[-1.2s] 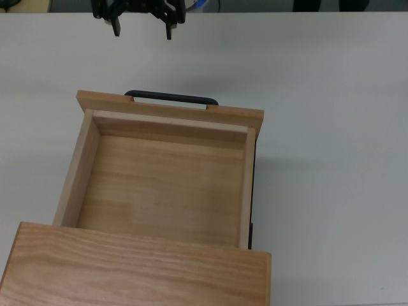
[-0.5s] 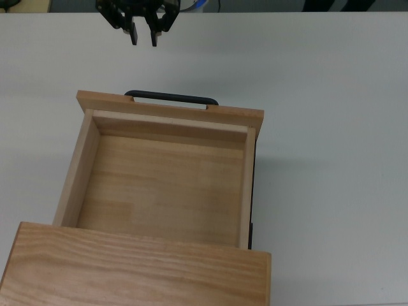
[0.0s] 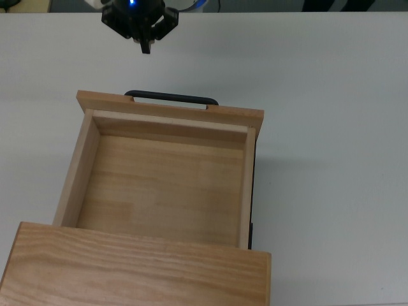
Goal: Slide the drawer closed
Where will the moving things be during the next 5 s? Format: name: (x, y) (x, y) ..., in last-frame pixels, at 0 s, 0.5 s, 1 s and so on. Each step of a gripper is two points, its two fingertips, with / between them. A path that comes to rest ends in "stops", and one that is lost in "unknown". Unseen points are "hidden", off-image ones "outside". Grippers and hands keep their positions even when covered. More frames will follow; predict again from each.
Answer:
wooden drawer with black handle: (161, 173) (161, 176) (157, 194) (149, 238) (143, 272) (141, 281) (141, 282) (139, 292) (137, 303) stops
gripper: (147, 50)/(148, 50) (154, 94)/(155, 94) (153, 123)/(153, 123) (147, 171)/(148, 171) (141, 193)/(141, 193) (131, 188)/(132, 188) (126, 202)/(126, 202) (123, 213)/(123, 213) (121, 233)/(121, 233) (120, 234)/(120, 234) (116, 196)/(116, 196)

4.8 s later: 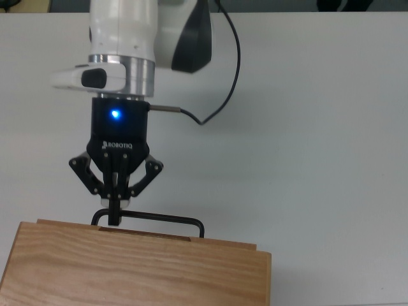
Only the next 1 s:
gripper: (114, 226)/(115, 226) (123, 142)/(123, 142) (133, 64)/(141, 65)

